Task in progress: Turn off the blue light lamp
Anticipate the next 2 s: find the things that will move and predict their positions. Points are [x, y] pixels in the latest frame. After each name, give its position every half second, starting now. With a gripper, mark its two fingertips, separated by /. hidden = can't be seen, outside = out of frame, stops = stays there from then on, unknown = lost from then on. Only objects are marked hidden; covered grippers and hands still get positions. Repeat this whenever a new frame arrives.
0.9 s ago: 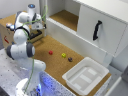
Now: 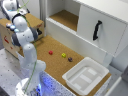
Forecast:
gripper: [17, 19]/[12, 20] [13, 21]/[12, 21] [13, 23]/[13, 23] [14, 20]/[14, 20] [13, 18]/[13, 19]

